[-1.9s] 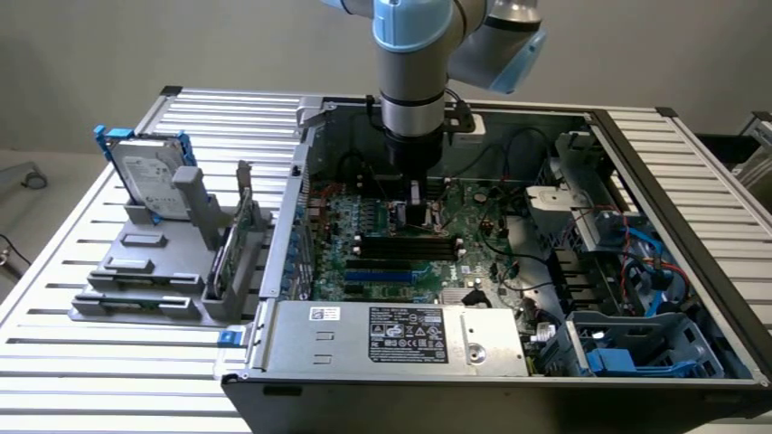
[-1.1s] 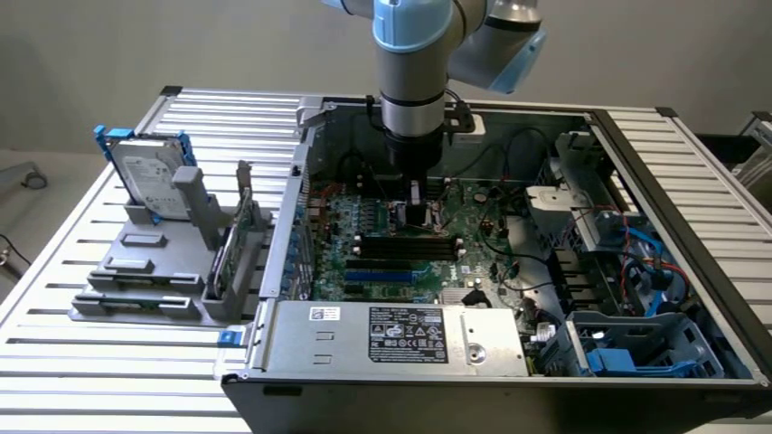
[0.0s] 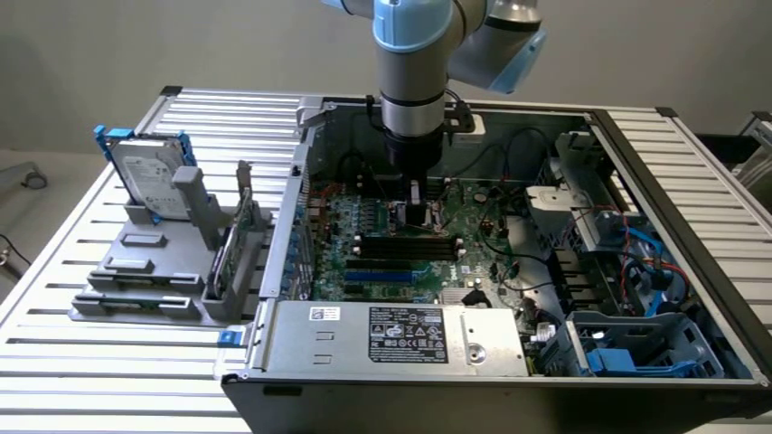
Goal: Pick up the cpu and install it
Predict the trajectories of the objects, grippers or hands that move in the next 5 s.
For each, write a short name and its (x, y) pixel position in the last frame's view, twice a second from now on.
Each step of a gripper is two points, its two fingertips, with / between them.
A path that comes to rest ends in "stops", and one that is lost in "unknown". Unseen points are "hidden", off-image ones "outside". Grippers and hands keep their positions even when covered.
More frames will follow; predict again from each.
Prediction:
gripper: (415, 228)/(414, 206) (415, 228)/(413, 206) (415, 228)/(414, 206) (416, 229)/(414, 204) (416, 227)/(414, 202) (416, 222)/(414, 196) (413, 216)/(411, 195) (405, 209)/(405, 197) (394, 200)/(394, 199) (383, 198)/(383, 197) (379, 199)/(379, 198)

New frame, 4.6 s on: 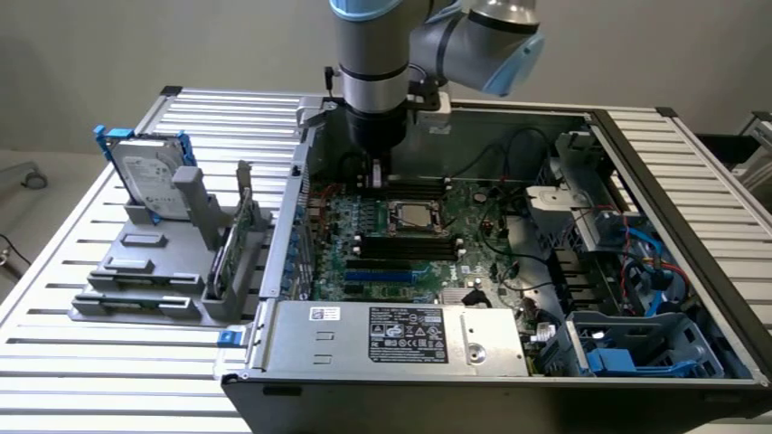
gripper: (381, 198)/(381, 197) (379, 199)/(379, 199) (378, 200)/(378, 200) (378, 200)/(378, 200) (378, 200)/(378, 200) (378, 200)/(378, 200) (378, 201)/(378, 200) (379, 206)/(379, 206) (392, 206)/(392, 206) (409, 201)/(409, 200) (425, 196)/(425, 196)

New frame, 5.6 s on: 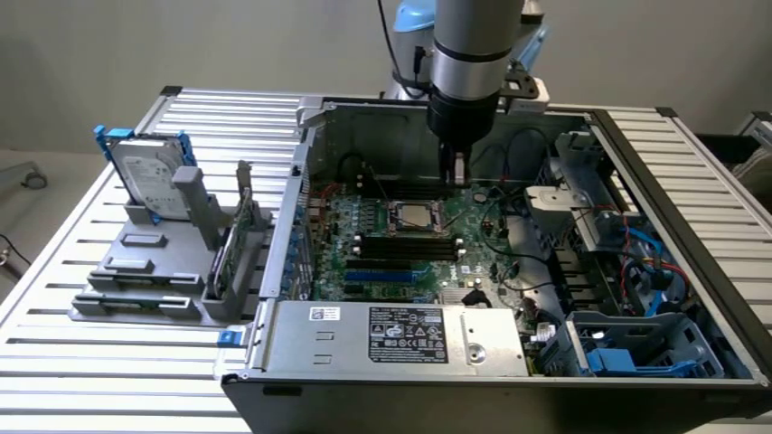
gripper: (445, 195)/(445, 195) (461, 195)/(461, 194) (477, 194)/(477, 194) (493, 193)/(493, 193) (504, 191)/(504, 191) (503, 187)/(503, 187) (501, 188)/(501, 188) (499, 192)/(499, 191) (496, 193)/(496, 193) (491, 192)/(490, 191) (485, 192)/(485, 191)

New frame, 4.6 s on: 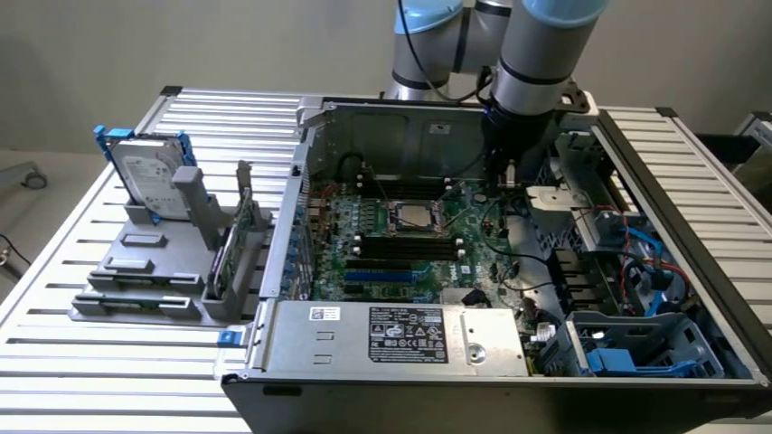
metal CPU socket load plate: (452, 207) (452, 207) (452, 207) (450, 207) (447, 205) (444, 204) (441, 202) (435, 203) (419, 212) stops
gripper: (489, 192)/(489, 191) (484, 192)/(484, 191) (480, 191)/(480, 191) (476, 192)/(476, 191) (470, 191)/(470, 191) (464, 190)/(464, 190) (455, 189)/(455, 189) (446, 189)/(446, 189) (437, 189)/(437, 189) (430, 189)/(430, 189) (421, 189)/(421, 188)

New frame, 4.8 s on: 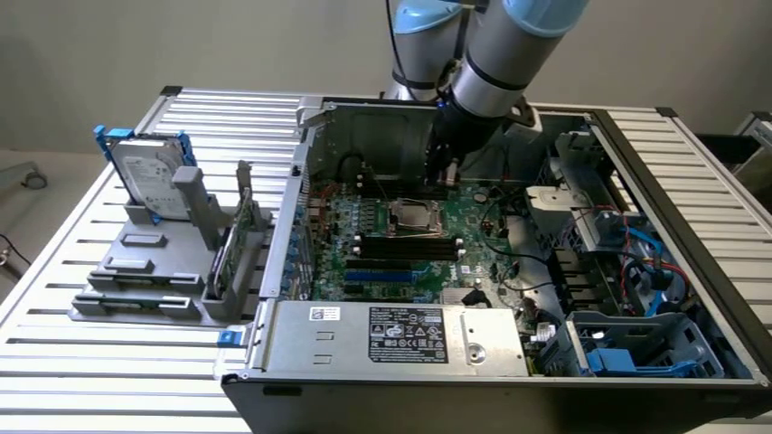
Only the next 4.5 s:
gripper: (426, 189)/(426, 188) (414, 189)/(414, 188) (407, 190)/(407, 190) (400, 192)/(400, 192) (394, 194)/(394, 194) (391, 197)/(391, 196) (390, 199)/(390, 199) stops

